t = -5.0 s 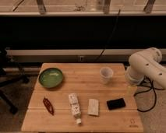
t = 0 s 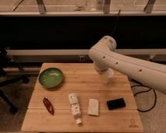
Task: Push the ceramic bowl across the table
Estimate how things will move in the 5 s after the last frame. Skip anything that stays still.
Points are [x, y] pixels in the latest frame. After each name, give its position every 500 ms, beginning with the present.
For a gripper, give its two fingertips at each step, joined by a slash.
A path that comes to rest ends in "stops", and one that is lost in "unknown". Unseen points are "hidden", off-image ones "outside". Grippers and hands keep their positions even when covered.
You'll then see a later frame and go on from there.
robot's right gripper: [102, 82]/[95, 65] [97, 82]/[90, 65] [92, 81]/[83, 65] [89, 81]/[80, 65] [85, 81]/[76, 66] [83, 81]/[73, 67] [82, 81]/[72, 67] [81, 80]/[70, 67] [80, 80]/[69, 67] [79, 80]/[68, 68] [78, 79]/[67, 68]

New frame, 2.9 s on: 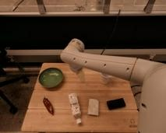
robot's right gripper: [82, 81]/[72, 67] [81, 80]/[70, 67] [80, 80]/[69, 67] [79, 80]/[68, 68] [78, 79]/[67, 68] [78, 79]/[66, 68] [75, 77]/[67, 70] [73, 77]/[67, 71] [69, 75]/[68, 73] [69, 75]/[67, 74] [68, 76]/[68, 76]

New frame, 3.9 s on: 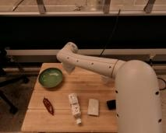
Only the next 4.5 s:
green ceramic bowl: [51, 78] [51, 78] [51, 78] [51, 78] [51, 78] [49, 78] [45, 78] [41, 77] [38, 77] [36, 77]
robot's right gripper: [70, 75]/[68, 73] [69, 75]/[67, 73] [69, 76]/[67, 75] [69, 79]/[68, 79] [67, 80]/[66, 80] [63, 79]/[63, 79] [60, 79]/[59, 78] [56, 78]/[55, 78] [52, 79]/[51, 78] [51, 79]/[50, 78]

